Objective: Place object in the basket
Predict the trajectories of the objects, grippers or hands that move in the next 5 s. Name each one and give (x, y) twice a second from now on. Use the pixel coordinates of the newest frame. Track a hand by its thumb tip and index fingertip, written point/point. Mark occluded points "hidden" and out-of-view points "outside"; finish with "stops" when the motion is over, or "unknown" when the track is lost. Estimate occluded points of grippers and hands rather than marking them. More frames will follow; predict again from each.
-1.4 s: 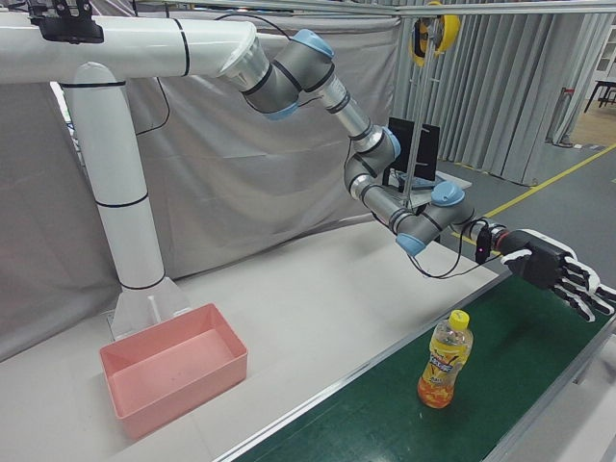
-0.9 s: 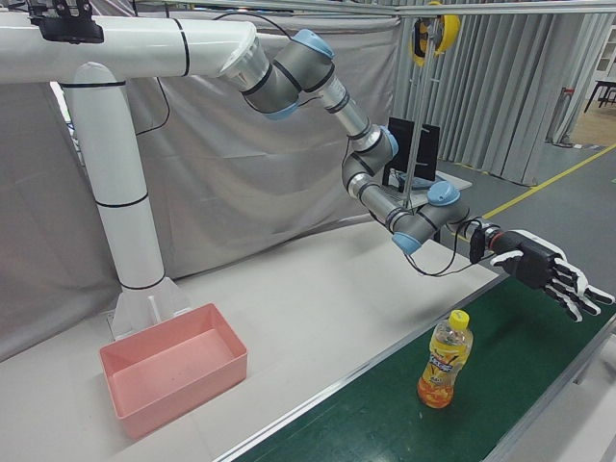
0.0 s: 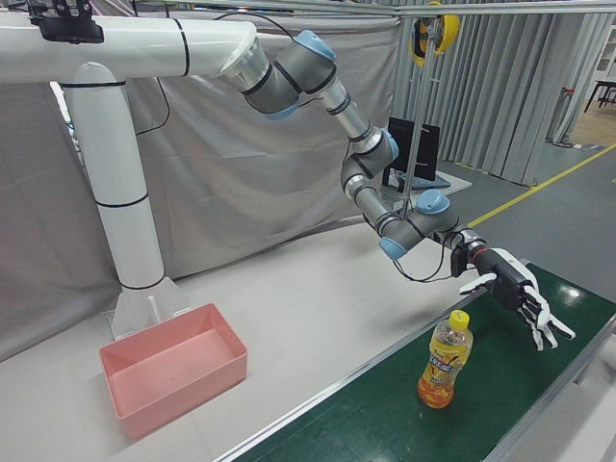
juice bottle with yellow cap: (445, 362) (445, 362) (445, 362) (445, 362) (445, 362) (445, 362) (426, 356) (405, 348) (383, 341) (332, 331) (270, 321)
five-fingered robot hand: (460, 291)/(575, 336) (445, 287)/(565, 333) (430, 305)/(547, 356) (416, 323)/(532, 377) (411, 329)/(528, 386) (405, 336)/(524, 395) (391, 341)/(482, 387) (376, 346)/(432, 376) (361, 351)/(382, 365) (313, 337)/(320, 354) (254, 315)/(256, 343)

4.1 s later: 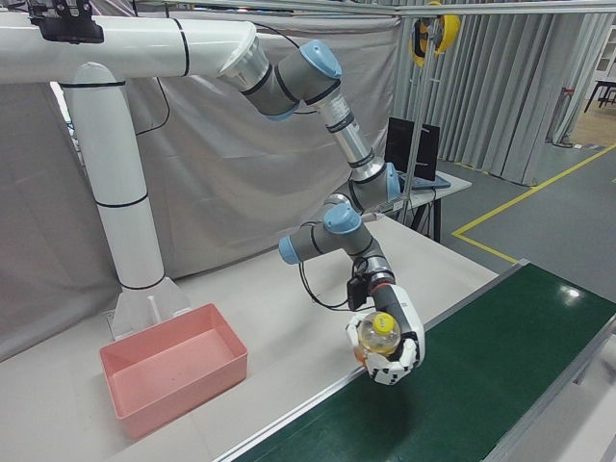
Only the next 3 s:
juice bottle with yellow cap: (377, 339) (316, 329) (254, 319) (193, 309) (185, 312) (192, 325) (203, 342)
five-fingered robot hand: (357, 352)/(369, 362) (298, 331)/(304, 351) (239, 310)/(239, 340) (180, 289)/(174, 329) (169, 294)/(170, 335) (167, 290)/(167, 345) (167, 279)/(163, 355)

